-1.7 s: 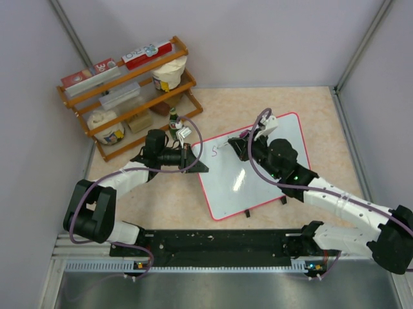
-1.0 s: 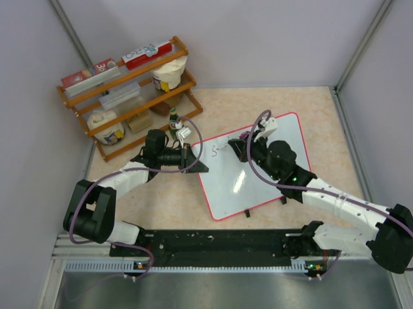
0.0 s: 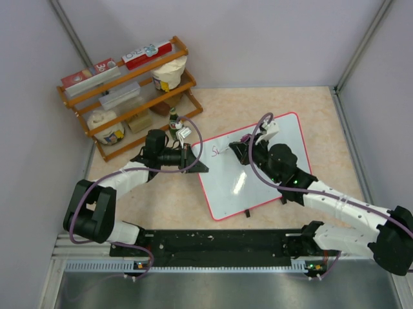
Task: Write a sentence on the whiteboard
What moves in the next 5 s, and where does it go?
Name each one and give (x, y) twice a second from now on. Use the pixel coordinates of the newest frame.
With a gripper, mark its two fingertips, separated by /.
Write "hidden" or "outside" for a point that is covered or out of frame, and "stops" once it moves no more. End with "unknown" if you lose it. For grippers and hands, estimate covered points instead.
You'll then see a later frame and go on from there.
white marker with magenta cap: (235, 144) (235, 142) (236, 142) (238, 144) (239, 143) (239, 141) (241, 140) (242, 143) (244, 144) (247, 138) (245, 138)
robot's right gripper: (232, 143)/(232, 143) (232, 140)/(232, 140) (234, 139)/(234, 139) (236, 143)/(236, 143) (236, 141)/(236, 141) (237, 139)/(238, 139) (239, 137)/(239, 137) (239, 141)/(239, 141) (241, 145)/(241, 145) (245, 136)/(245, 136) (241, 137)/(241, 137)

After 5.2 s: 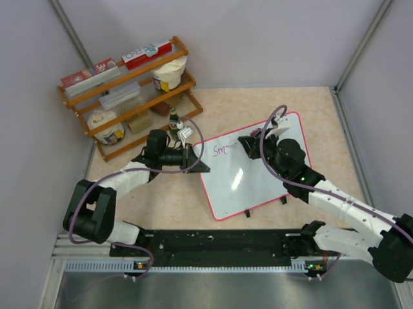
robot's right gripper: (241, 137)/(241, 137) (243, 141)/(243, 141) (243, 140)/(243, 140) (240, 133)/(240, 132) (241, 134)/(241, 134) (243, 132)/(243, 132) (246, 131)/(246, 131) (244, 129)/(244, 129) (245, 133)/(245, 133) (247, 140)/(247, 140) (248, 140)/(248, 140)

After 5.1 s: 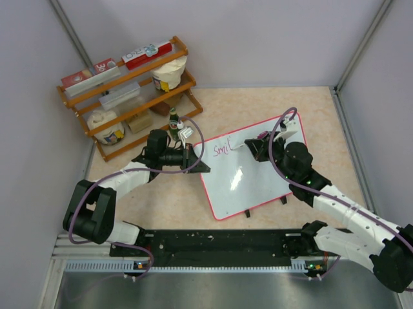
robot's right gripper: (248, 140)/(248, 140) (250, 136)/(251, 136) (250, 134)/(250, 134) (249, 135)/(249, 135) (251, 134)/(251, 134) (251, 134)/(251, 134) (250, 132)/(250, 132) (248, 133)/(248, 133) (250, 139)/(250, 139) (251, 139)/(251, 139) (254, 137)/(254, 137)

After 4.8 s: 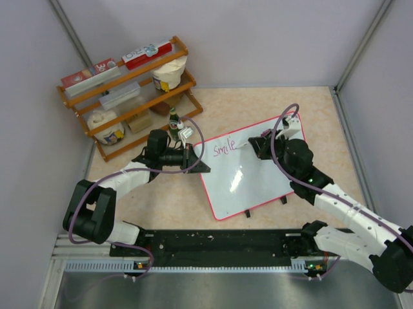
white marker with magenta cap: (254, 140) (260, 138) (263, 139) (263, 140) (261, 138) (260, 134) (258, 136) (260, 137) (263, 134) (264, 130) (262, 130)
robot's right gripper: (252, 138)/(252, 138) (257, 136)/(258, 136) (260, 138)/(260, 138) (260, 139)/(260, 139) (258, 137)/(258, 137) (257, 132)/(257, 132) (256, 134)/(256, 134) (256, 138)/(256, 138) (261, 131)/(261, 131) stops

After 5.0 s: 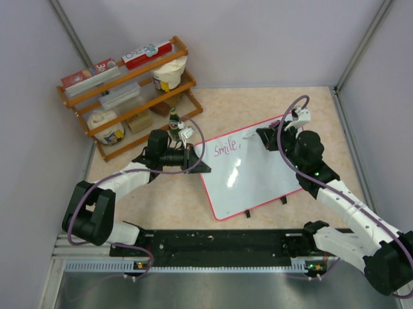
white marker with magenta cap: (262, 130) (264, 134) (264, 136) (263, 136) (267, 133) (268, 130) (267, 131) (268, 139) (268, 138) (268, 130) (267, 130)
robot's right gripper: (260, 129)/(260, 129) (262, 132)/(262, 132) (262, 135)/(262, 135) (259, 135)/(259, 135) (265, 132)/(265, 132) (266, 128)/(266, 128) (265, 129)/(265, 129) (266, 138)/(266, 138) (267, 141)/(267, 141) (264, 130)/(264, 130) (265, 128)/(265, 128)

